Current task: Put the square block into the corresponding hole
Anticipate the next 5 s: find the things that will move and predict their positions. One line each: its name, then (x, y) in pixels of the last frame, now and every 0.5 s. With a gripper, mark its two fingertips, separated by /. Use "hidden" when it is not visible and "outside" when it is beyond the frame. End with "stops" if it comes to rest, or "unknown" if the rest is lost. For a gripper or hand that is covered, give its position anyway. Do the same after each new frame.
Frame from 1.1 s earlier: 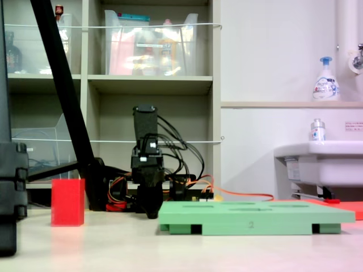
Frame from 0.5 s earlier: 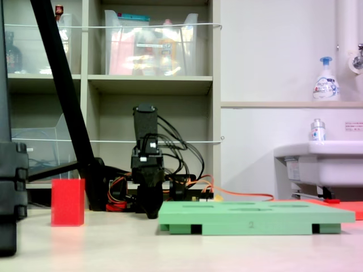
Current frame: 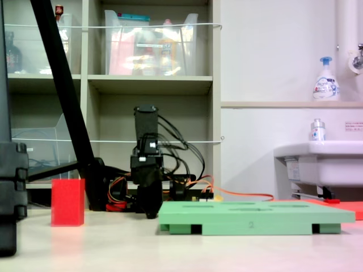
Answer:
red square block: (68, 202) (68, 202) (68, 202) (68, 202) (70, 202) (88, 199) (130, 190) (172, 180) (193, 180) (197, 182) (202, 190)
black robot gripper: (150, 217)/(151, 218) (102, 171)/(136, 184) (65, 129)/(119, 155) (39, 163)/(108, 187) (36, 187)/(99, 202) (65, 196)/(107, 199) (109, 189)/(149, 191) (153, 182)/(190, 183) (175, 182)/(212, 183) (180, 185)/(216, 185) (184, 195)/(220, 193)

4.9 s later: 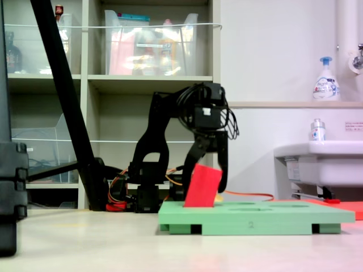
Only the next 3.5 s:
red square block: (202, 189) (201, 197) (199, 201) stops
black robot gripper: (185, 194)/(220, 192) (177, 197)/(219, 201) (166, 178)/(222, 198) (150, 92)/(206, 120) (138, 56)/(165, 77) (147, 144)/(150, 148) (149, 217)/(150, 219) (147, 217)/(147, 219)

